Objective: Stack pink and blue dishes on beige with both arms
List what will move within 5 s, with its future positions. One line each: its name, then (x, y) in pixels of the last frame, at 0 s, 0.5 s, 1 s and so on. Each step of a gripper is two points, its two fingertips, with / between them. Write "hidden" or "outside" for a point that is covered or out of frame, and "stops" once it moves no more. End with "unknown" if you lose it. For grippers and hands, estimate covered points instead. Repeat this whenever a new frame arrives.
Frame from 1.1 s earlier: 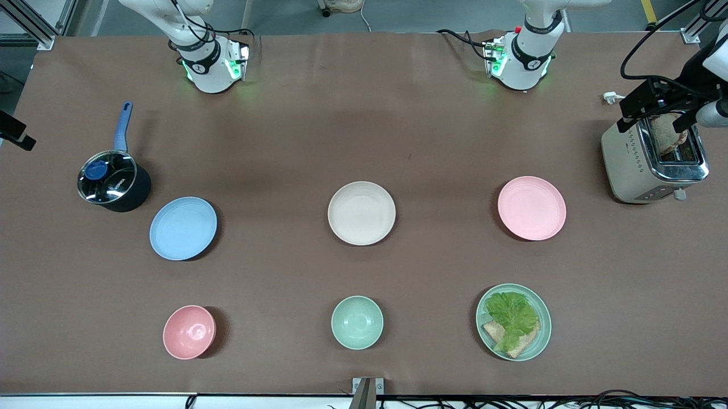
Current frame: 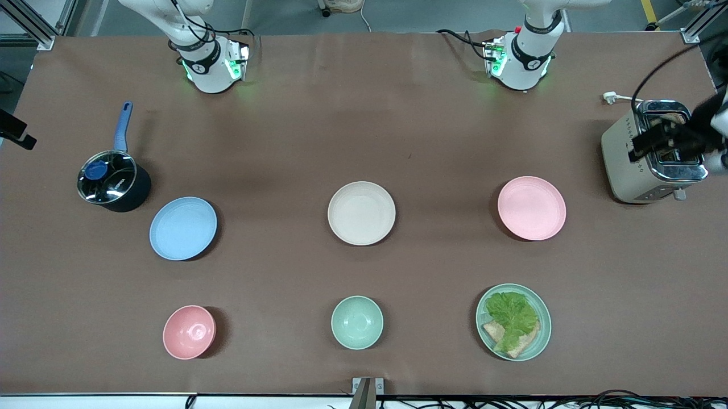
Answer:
pink plate: (531, 208) (531, 208) (531, 208) (532, 208) (526, 208) (481, 201) (411, 198) (373, 206) (362, 212) stops
blue plate: (183, 228) (183, 228) (183, 228) (183, 228) (186, 226) (164, 226) (149, 227) (186, 225) (245, 218) (289, 207) (335, 200)
robot's left gripper: (632, 159)/(678, 159) (595, 208)/(629, 213) (562, 218)/(586, 221) (550, 215)/(565, 218) (558, 218)/(559, 219) (532, 211)/(533, 212) (434, 202)/(435, 202) (399, 207)/(400, 207) (391, 212)/(394, 212) (383, 211)/(404, 211) (456, 210)/(492, 207)
robot's right gripper: outside/(32, 145) (37, 194)/(72, 193) (114, 230)/(139, 226) (143, 229)/(160, 224) (155, 226)/(163, 224) (144, 226)/(145, 225) (105, 225)/(106, 225) (147, 218)/(149, 218) (211, 211)/(213, 211) (253, 200)/(255, 200) (301, 193)/(303, 193)

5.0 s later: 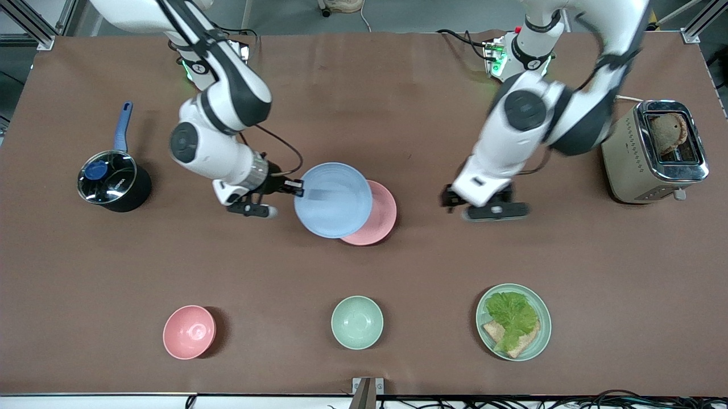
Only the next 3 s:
blue plate: (333, 200) (358, 206) stops
robot's left gripper: (447, 210)/(483, 208) (540, 182)/(584, 180) (621, 111)/(671, 111) (650, 119)/(702, 117) (633, 127)/(684, 125) (627, 128)/(677, 126) (634, 129)/(685, 127)
robot's right gripper: (298, 193)/(299, 193) (326, 199)/(328, 199) (329, 199)/(332, 200) (293, 214)/(312, 217) (131, 210)/(168, 221) (27, 149)/(69, 162) outside/(43, 141)

